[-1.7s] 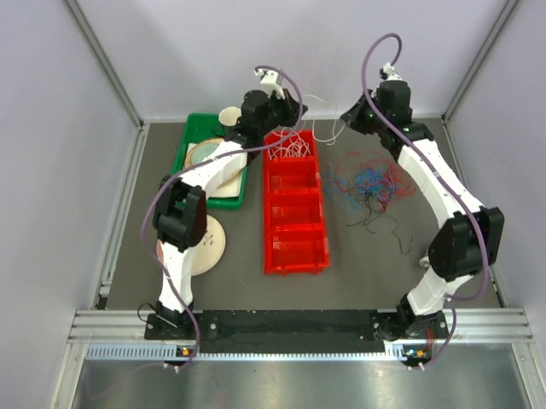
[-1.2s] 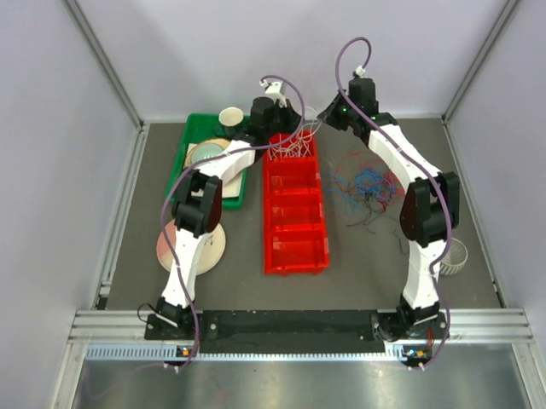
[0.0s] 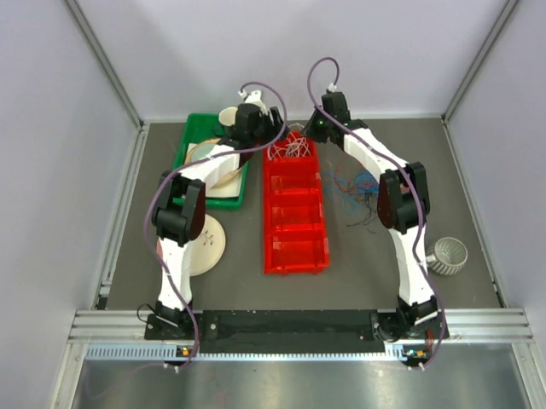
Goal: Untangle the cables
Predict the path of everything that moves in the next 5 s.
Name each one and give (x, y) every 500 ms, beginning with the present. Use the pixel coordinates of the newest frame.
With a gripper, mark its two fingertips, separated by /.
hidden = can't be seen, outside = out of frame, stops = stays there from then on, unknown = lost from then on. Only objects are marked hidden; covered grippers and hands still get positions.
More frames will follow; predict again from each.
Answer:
robot's left gripper: (272, 131)/(288, 129) (259, 140)/(275, 136) (256, 138)/(272, 133) (257, 139)/(274, 134) (266, 133)/(281, 131) (272, 132)/(291, 133) (284, 151)/(284, 151) (282, 149)/(289, 150) (280, 123)/(300, 127) (286, 128)/(288, 129) (286, 148)/(286, 148)
robot's right gripper: (300, 134)/(300, 134) (295, 140)/(295, 140) (291, 147)/(297, 149) (287, 130)/(305, 137) (328, 147)/(343, 153) (357, 149)/(373, 156) (355, 149)/(370, 156) (351, 150)/(367, 157) (348, 151)/(368, 160) (353, 165)/(373, 173) (353, 165)/(374, 174)

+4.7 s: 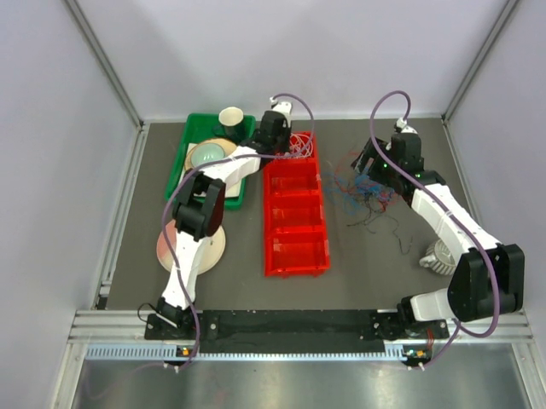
black cable: (375, 211) (375, 211) (375, 211) (375, 211) (375, 211) (375, 211) (376, 213) (375, 213) (375, 213) (377, 195) (393, 184)
red cable: (377, 178) (377, 178) (377, 178) (377, 178) (377, 178) (375, 178) (372, 179) (370, 179) (370, 179) (373, 168) (390, 168)
blue cable: (363, 187) (363, 187) (363, 187) (363, 187) (363, 187) (363, 187) (362, 188) (361, 187) (360, 187) (366, 171) (384, 171)
robot's left gripper: (286, 141)/(286, 141) (287, 140)/(287, 140) (279, 112)/(283, 113) (290, 165)/(294, 165) (289, 164)/(293, 165) (289, 166)/(294, 167) stops
robot's right gripper: (353, 165)/(374, 174) (353, 165)/(374, 174) (368, 172)/(389, 180) (369, 174)/(381, 182) (362, 170)/(371, 178) (368, 169)/(377, 176) (371, 176)/(382, 185) (375, 171)/(386, 180) (370, 182)/(379, 189) (382, 158)/(382, 158) (429, 67)/(429, 67)

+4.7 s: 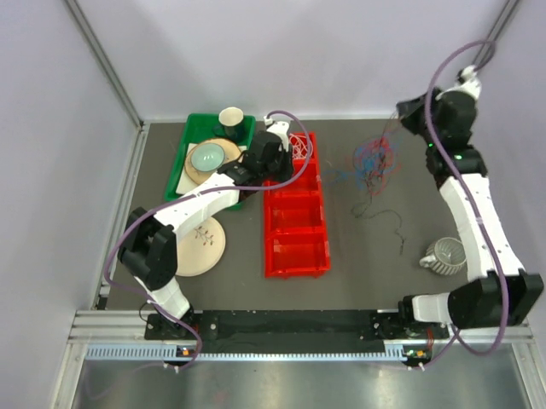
black cable: (378, 185) (403, 183) (418, 214) (422, 216) (423, 213) (420, 182) (431, 167) (401, 169) (405, 137) (392, 146) (393, 144)
red cable: (375, 162) (401, 173) (397, 194) (397, 193) (397, 192) (398, 186) (408, 219) (407, 225) stops
blue cable: (369, 162) (396, 177) (394, 201) (393, 200) (393, 199) (393, 194) (402, 230) stops
robot's left gripper: (288, 170)/(293, 170) (288, 169)/(293, 170) (289, 170)/(294, 171) (290, 175)/(296, 176) (292, 179)/(298, 180) (291, 177)/(297, 179) (290, 177)/(298, 178) (299, 161)/(317, 167) (325, 149)/(337, 161) (368, 152)/(383, 173) (378, 141)/(398, 158)
robot's right gripper: (401, 104)/(401, 104) (413, 98)/(415, 99) (390, 164)/(404, 174) (411, 197)/(427, 213) (420, 192)/(422, 194) (446, 132)/(446, 132) (453, 110)/(453, 110) (413, 113)/(413, 113) (417, 80)/(417, 80) (403, 92)/(403, 92) (401, 94)/(401, 94)

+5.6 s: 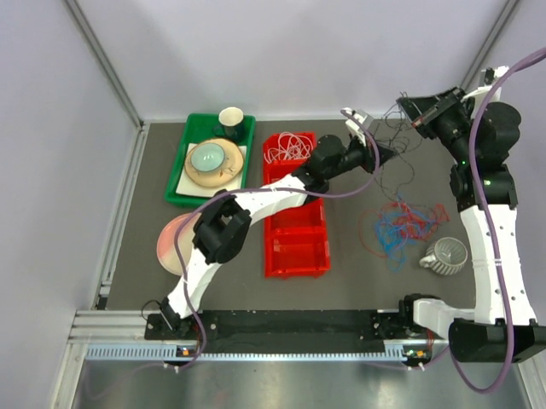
black cable: (395, 142) (360, 105) (342, 63) (337, 47) (331, 70) (320, 75) (308, 67) (304, 91) (300, 121) (302, 145) (307, 166)
blue cable: (398, 230) (389, 224) (383, 223) stops
robot's left gripper: (395, 150)/(395, 150) (337, 92)/(337, 92) (330, 45)/(330, 45) (317, 6)/(317, 6) (314, 50)/(314, 50) (301, 64)/(301, 64) (293, 48)/(293, 48) (291, 71)/(291, 71) (287, 122)/(287, 122) (292, 142)/(292, 142) (298, 159)/(298, 159)
robot's right gripper: (400, 99)/(400, 99) (395, 96)/(412, 112) (385, 155)/(407, 169) (363, 186)/(386, 197) (372, 185)/(394, 197) stops

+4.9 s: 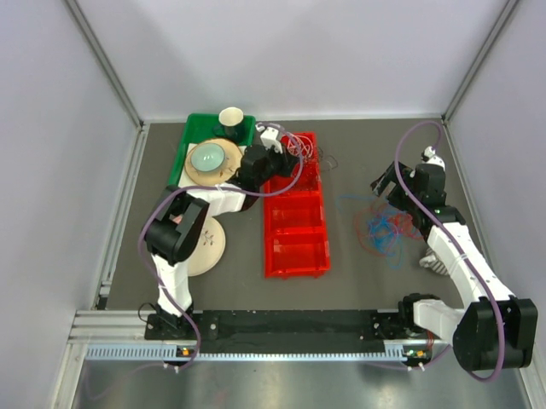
black cable: (307, 164) (306, 174) (306, 176) (305, 178) (302, 180) (301, 181) (296, 178) (289, 180) stops
robot's left gripper: (298, 157)/(298, 157) (296, 173)/(296, 173) (298, 176)/(298, 177) (288, 170)/(301, 173) (280, 159)/(302, 164) (315, 161)/(334, 175) (308, 172)/(308, 172) (289, 165)/(289, 165) (291, 181)/(291, 181) (289, 172)/(298, 176) (275, 162)/(285, 164)
robot's right gripper: (373, 184)/(396, 197) (373, 184)/(395, 197) (372, 184)/(394, 197) (371, 185)/(394, 198) (371, 185)/(393, 198) (372, 186)/(394, 199) (372, 187)/(394, 199) (371, 188)/(393, 201) (370, 188)/(392, 201) (367, 187)/(389, 200) (341, 167)/(363, 177)

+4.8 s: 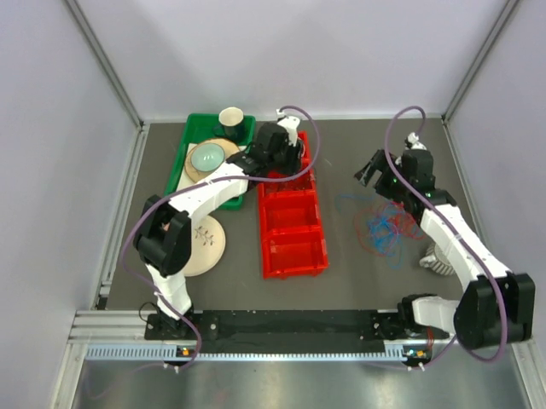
white cable: (282, 148) (284, 148) (290, 148) (294, 148) (296, 150) (295, 151) (293, 152) (290, 152) (290, 153) (291, 154) (298, 154)
robot's left gripper: (288, 161)/(299, 165) (256, 178)/(266, 178) (258, 190)/(268, 190) (264, 188)/(273, 188) (265, 188)/(272, 188) (264, 188)/(272, 189) (258, 182)/(265, 182) (259, 184)/(267, 183) (258, 186)/(271, 184) (255, 174)/(270, 174) (273, 167)/(287, 168)
robot's right gripper: (356, 175)/(378, 187) (330, 166)/(351, 175) (322, 176)/(342, 185) (322, 179)/(336, 186) (330, 178)/(330, 178) (308, 165)/(308, 165) (304, 184)/(304, 184) (303, 179)/(306, 180) (303, 175)/(313, 176) (305, 175)/(324, 176) (322, 175)/(342, 179)

